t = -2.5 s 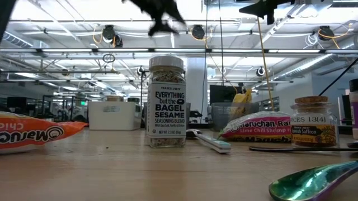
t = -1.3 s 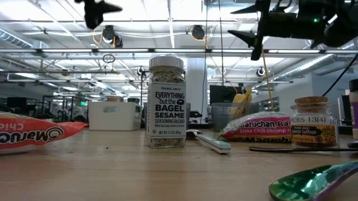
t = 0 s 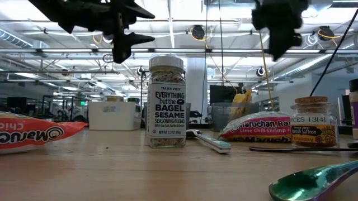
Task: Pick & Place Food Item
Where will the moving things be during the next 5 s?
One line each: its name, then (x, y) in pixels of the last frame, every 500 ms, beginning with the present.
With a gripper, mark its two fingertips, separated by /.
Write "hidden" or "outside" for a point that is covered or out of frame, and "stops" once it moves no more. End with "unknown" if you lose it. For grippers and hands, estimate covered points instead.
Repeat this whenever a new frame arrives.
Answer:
iridescent metal spoon: hidden hidden hidden hidden hidden hidden (224, 39) (198, 38) (186, 34) (185, 30) (184, 29)
robot's left gripper: (154, 38)/(153, 17) (156, 36)/(155, 15) (156, 36)/(155, 15) (156, 36)/(155, 15) (156, 36)/(155, 15) (156, 36)/(156, 15) (163, 26)/(164, 8) (168, 21)/(173, 16) (176, 27)/(182, 28) (174, 33)/(181, 34) (176, 34)/(179, 35)
robot's right gripper: (272, 56)/(276, 62) (312, 91)/(317, 94) (313, 111)/(322, 114) (313, 125)/(323, 128) (311, 128)/(311, 128) (268, 90)/(268, 90) (232, 37)/(232, 37) (207, 39)/(207, 39) (201, 35)/(201, 35) (201, 32)/(201, 32) (200, 30)/(200, 30)

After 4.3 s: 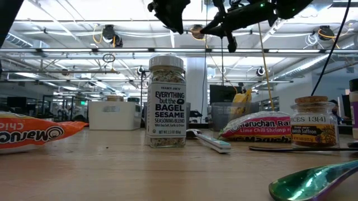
iridescent metal spoon: (186, 31) (185, 30) (183, 29) (183, 29) (185, 27) (180, 33) (178, 56) hidden hidden hidden hidden
robot's left gripper: (176, 31)/(182, 33) (174, 34)/(180, 35) (177, 34)/(178, 34) (178, 34)/(178, 34) (179, 36)/(179, 36) (177, 40)/(177, 40) (170, 66)/(170, 66) (170, 86)/(170, 86) (170, 101)/(170, 101) (169, 109)/(169, 109) (169, 112)/(169, 112)
robot's right gripper: (201, 32)/(201, 32) (200, 30)/(200, 30) (200, 30)/(200, 30) (199, 29)/(199, 29) (201, 12)/(203, 23) (214, 1)/(216, 14) (217, 4)/(219, 16) (216, 9)/(219, 21) (216, 18)/(219, 30) (217, 21)/(219, 33) (217, 22)/(219, 34)

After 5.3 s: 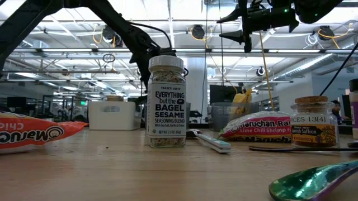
robot's left gripper: (168, 117)/(168, 117) (168, 120)/(168, 120) (168, 120)/(168, 120) (168, 120)/(169, 120) (166, 121)/(171, 119) (181, 99)/(188, 94) (175, 32)/(179, 23) outside (118, 21)/(120, 8) (149, 20)/(150, 6) outside
robot's right gripper: (217, 23)/(219, 34) (217, 23)/(219, 34) (217, 23)/(219, 34) (217, 23)/(219, 34) (217, 23)/(219, 34) (217, 23)/(219, 34) (217, 19)/(218, 31) (214, 16)/(216, 29) (206, 24)/(210, 36) (192, 2)/(193, 18) outside

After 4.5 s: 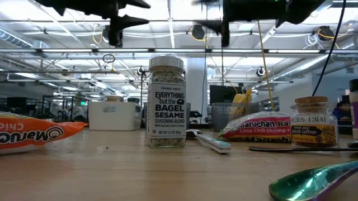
robot's left gripper: (149, 20)/(150, 6) outside (163, 1)/outside (162, 7)/outside (160, 5)/outside (160, 6)/outside (160, 7)/outside (160, 5)/outside (159, 3)/outside (158, 0)/outside (158, 0)/outside
robot's right gripper: (192, 2)/(193, 18) outside outside (257, 4)/(260, 27) (282, 50)/(299, 72) (297, 77)/(319, 95) (287, 94)/(312, 111) (295, 104)/(322, 121) (296, 123)/(324, 137) (303, 127)/(313, 133) (306, 128)/(306, 128)

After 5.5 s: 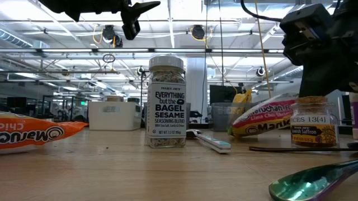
pink and yellow ramen packet: (269, 116) (259, 99) (244, 82) (225, 65) (205, 50) (193, 43) (188, 40) (189, 41) (190, 40) stops
robot's left gripper: (159, 2)/outside (158, 9)/outside (164, 3)/outside outside (194, 1)/outside (189, 9)/(192, 5) (186, 12)/(189, 10) (185, 14)/(188, 12) stops
robot's right gripper: (300, 103)/(300, 103) (273, 76)/(273, 76) (250, 50)/(250, 50) (229, 39)/(229, 39) (208, 25)/(208, 25) (194, 19)/(194, 19) (190, 14)/(190, 14) (189, 13)/(189, 13) (189, 13)/(189, 13) (189, 13)/(189, 13) (187, 6)/(187, 7)

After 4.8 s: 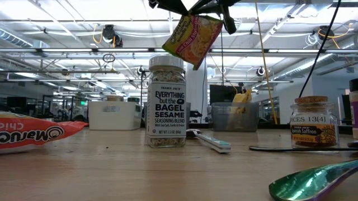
pink and yellow ramen packet: (192, 40) (193, 39) (192, 39) (190, 43) (190, 41) (190, 42) (190, 43) (194, 45) (199, 43) (208, 42) (219, 55)
robot's left gripper: (187, 14)/(187, 14) (187, 13)/(187, 13) (186, 17)/(186, 17) (184, 19)/(184, 19) (185, 19)/(185, 19) (186, 20)/(186, 20) (186, 20)/(186, 20) (186, 20)/(187, 19) (182, 26)/(186, 21) (173, 14)/(179, 6) (166, 9)/(171, 2)
robot's right gripper: (189, 13)/(189, 13) outside/(187, 5) outside outside outside/(208, 11) (202, 14)/(206, 26) (200, 23)/(203, 30) (202, 27)/(202, 27) (203, 22)/(203, 22) (210, 18)/(210, 18) (220, 36)/(220, 36)

